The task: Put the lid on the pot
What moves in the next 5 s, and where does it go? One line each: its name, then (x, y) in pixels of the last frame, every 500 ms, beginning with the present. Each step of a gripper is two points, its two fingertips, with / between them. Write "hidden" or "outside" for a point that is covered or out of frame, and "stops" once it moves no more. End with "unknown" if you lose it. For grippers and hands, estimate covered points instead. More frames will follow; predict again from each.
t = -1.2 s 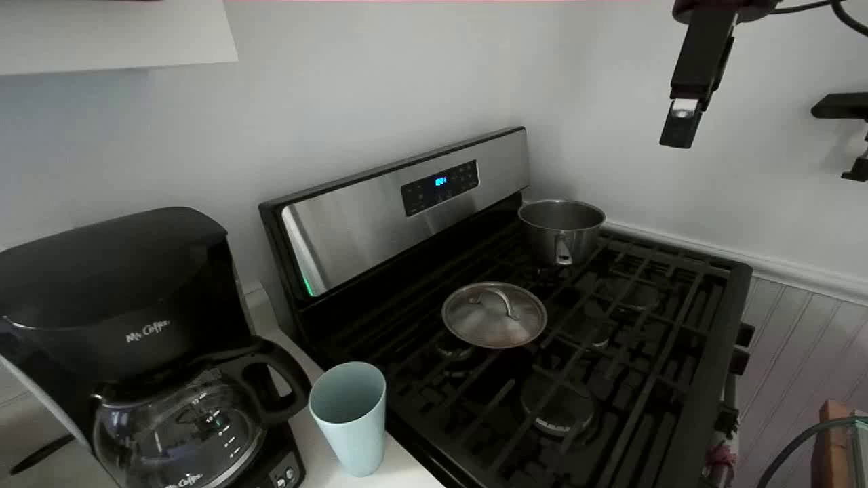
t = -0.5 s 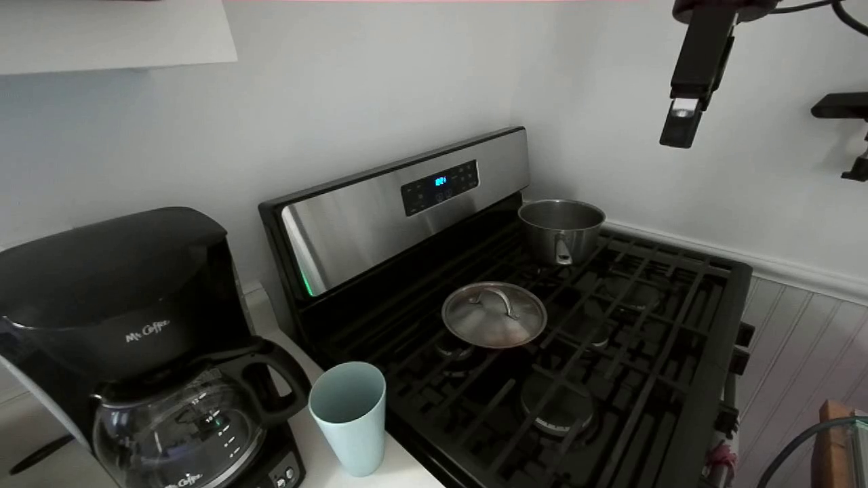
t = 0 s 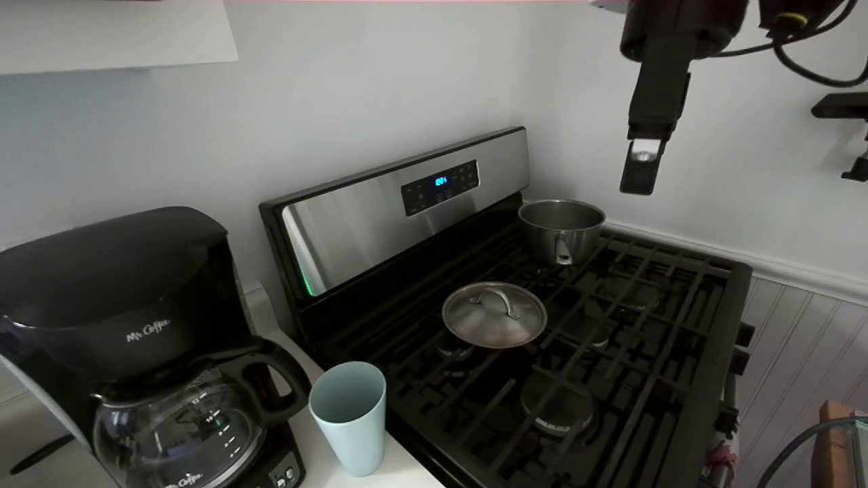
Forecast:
gripper: (639, 192)/(634, 192) (606, 240)/(594, 243) (600, 241)/(587, 246) (568, 271)/(546, 284) (560, 275)/(537, 291) (532, 276)/(505, 299) (513, 272)/(494, 300) (502, 281)/(486, 310) (516, 282)/(498, 311) (516, 299)/(503, 317) (505, 300)/(501, 305)

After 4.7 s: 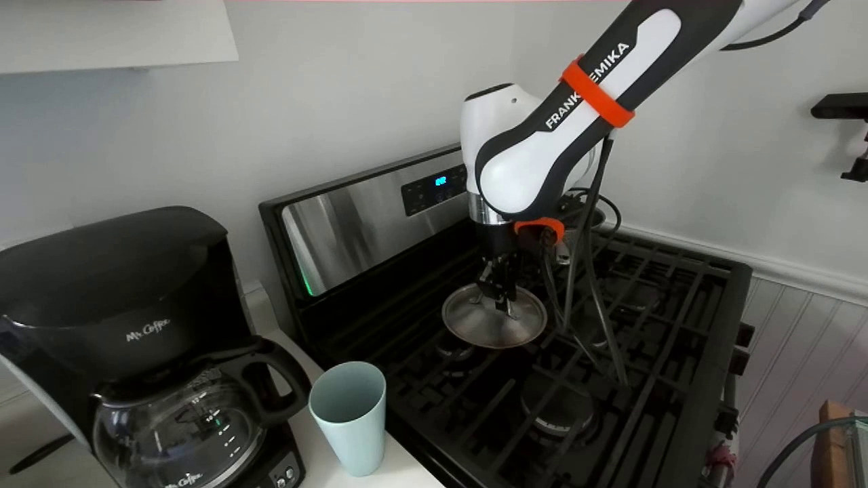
steel pot lid: (494, 314) (490, 314) (471, 277) (478, 239) (501, 223) (526, 217) (543, 216) (554, 215) (560, 211) stops
gripper: (510, 299)/(502, 310) (504, 300)/(500, 304) (485, 264)/(481, 267) (503, 211)/(497, 214) (504, 216)/(498, 219) (542, 201)/(536, 203) (548, 208)/(542, 210) (574, 198)/(567, 198) (576, 195)/(570, 194) (571, 202)/(560, 202) (582, 178)/(549, 180)

